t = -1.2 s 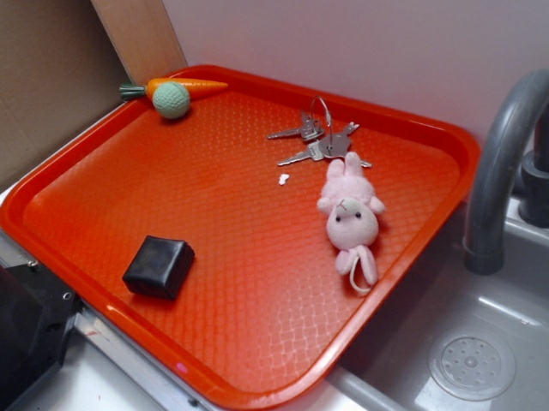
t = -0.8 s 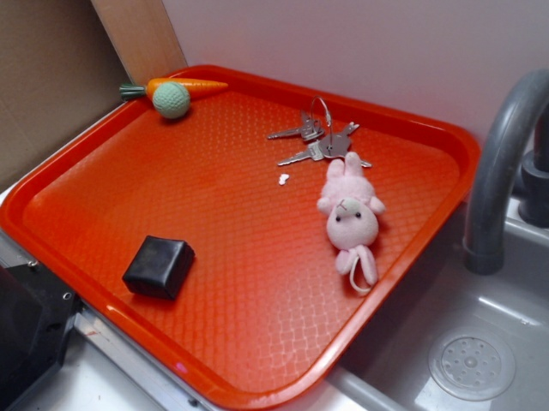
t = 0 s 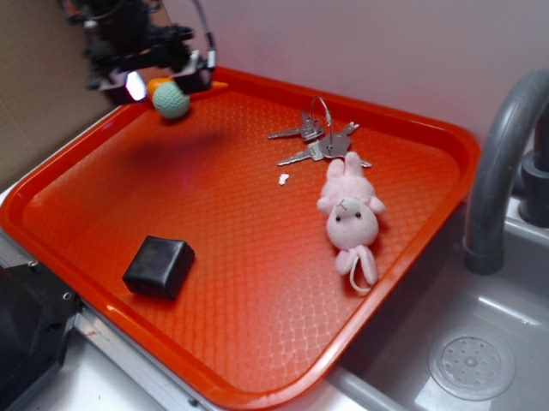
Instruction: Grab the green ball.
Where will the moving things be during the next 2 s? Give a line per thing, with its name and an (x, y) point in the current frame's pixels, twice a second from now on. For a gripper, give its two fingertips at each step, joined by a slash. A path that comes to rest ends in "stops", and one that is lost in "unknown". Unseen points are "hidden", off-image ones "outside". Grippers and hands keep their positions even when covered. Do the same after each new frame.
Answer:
green ball: (172, 100) (164, 101) (157, 103) (153, 103) (98, 60)
orange toy carrot: (172, 87) (171, 82) (169, 76) (170, 85) (170, 95)
black robot gripper: (133, 99)/(187, 90) (135, 105)/(181, 102) (137, 111)/(174, 114) (134, 111)/(165, 116) (71, 63)/(101, 69)

